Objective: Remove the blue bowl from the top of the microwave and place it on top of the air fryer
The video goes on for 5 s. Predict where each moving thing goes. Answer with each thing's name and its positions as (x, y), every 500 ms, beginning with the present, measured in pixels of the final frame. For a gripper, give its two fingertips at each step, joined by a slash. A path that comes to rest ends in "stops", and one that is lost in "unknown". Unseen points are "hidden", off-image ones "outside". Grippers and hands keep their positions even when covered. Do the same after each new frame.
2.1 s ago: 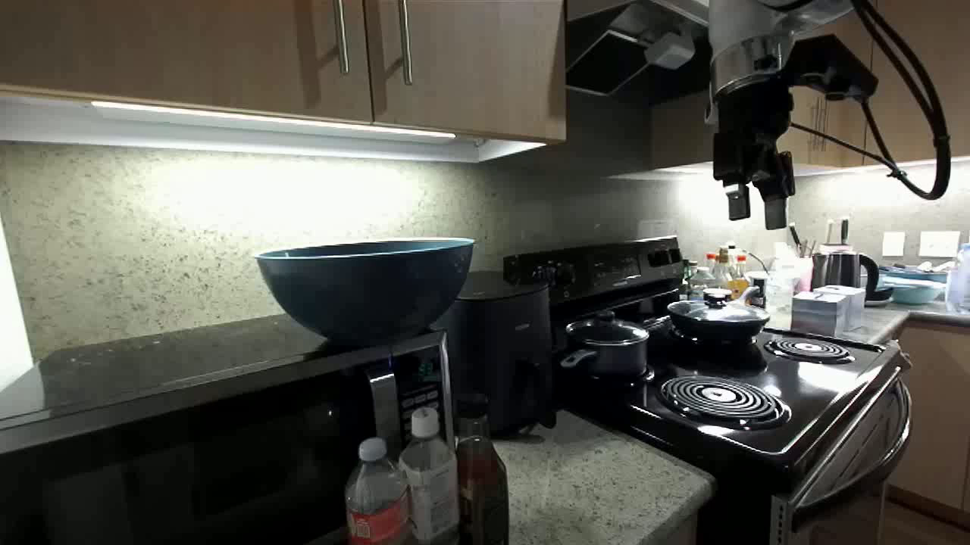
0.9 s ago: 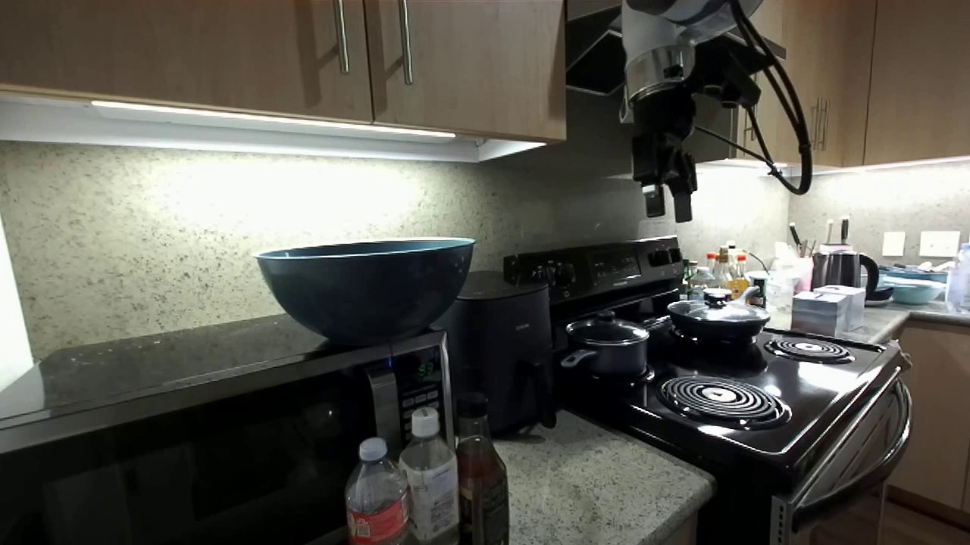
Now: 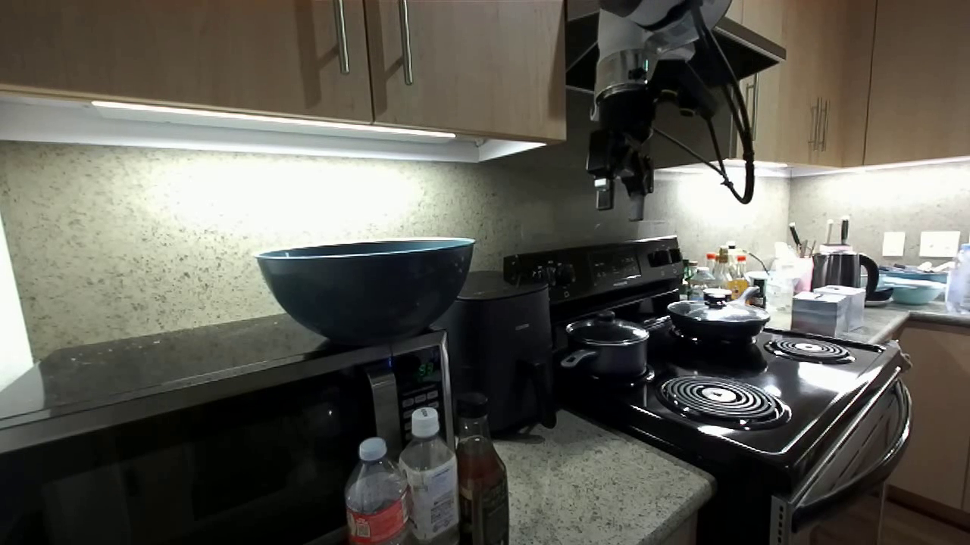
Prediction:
large blue bowl: (365, 288) (365, 288) (365, 288) (365, 288) (365, 288) (371, 288) (377, 281) (407, 275) (440, 270) (474, 264) (520, 257)
gripper: (637, 221)/(609, 211) (582, 228)/(551, 219) (549, 225)/(512, 209) (524, 238)/(478, 223) (499, 257)/(463, 246) (470, 264)/(456, 260) (462, 257)/(458, 256) (479, 243)/(476, 242) (527, 239)/(523, 238) (559, 252)/(555, 250) (596, 248)/(593, 246)

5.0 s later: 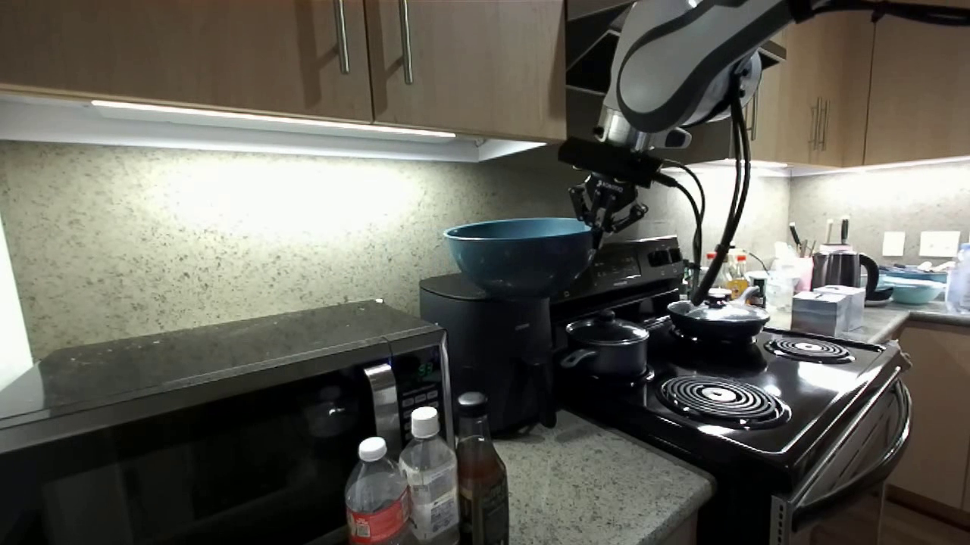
large blue bowl: (520, 257) (495, 243) (470, 229) (449, 217) (470, 232) (484, 245) (496, 256) stops
gripper: (596, 248)/(593, 246) (604, 238)/(601, 237) (559, 234)/(556, 233) (514, 231)/(511, 229) (534, 240)/(532, 238) (552, 247)/(549, 245) (567, 249)/(564, 247) (572, 243)/(565, 240) (568, 242)/(542, 230) (567, 237)/(529, 219) (560, 222)/(521, 203)

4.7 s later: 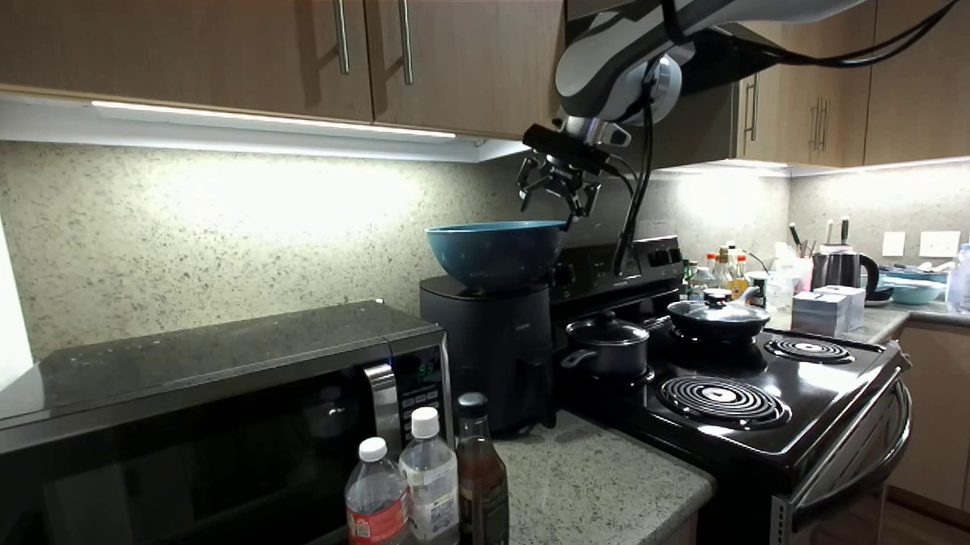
gripper: (564, 230)/(525, 212) (561, 218)/(522, 198) (563, 215)/(522, 196) (566, 198)/(517, 180) (575, 194)/(522, 176) (586, 234)/(528, 219) (627, 273)/(569, 263) (607, 262)/(558, 244) stops

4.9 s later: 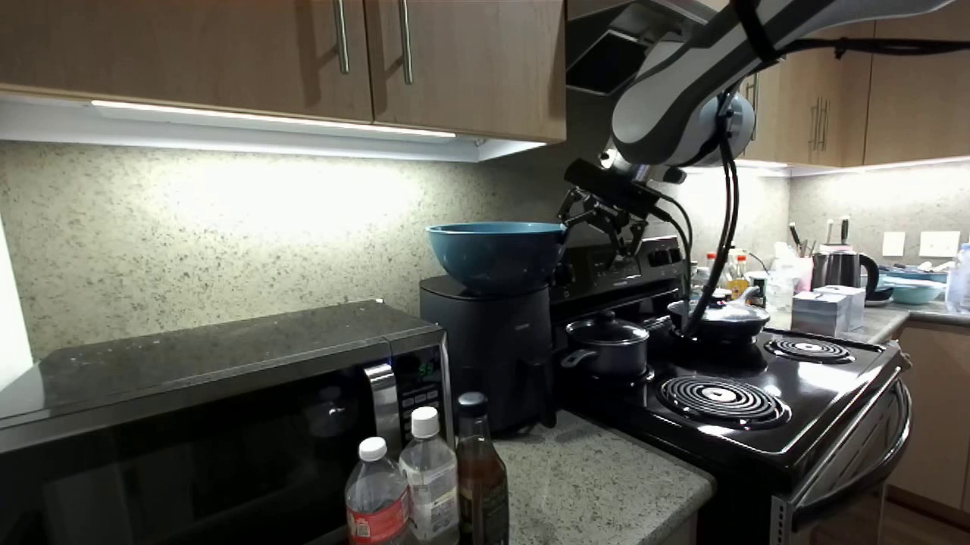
large blue bowl: (499, 256) (496, 256) (493, 256) (491, 256) (490, 256) (487, 256) (481, 256) (475, 256) (467, 256) stops
gripper: (605, 269)/(564, 245) (604, 267)/(565, 243) (595, 269)/(555, 245) (596, 266)/(558, 241) (600, 271)/(564, 246) (610, 270)/(574, 246) (609, 275)/(573, 252) (592, 273)/(555, 249) (546, 280)/(508, 252) (548, 266)/(508, 241) (557, 252)/(514, 230)

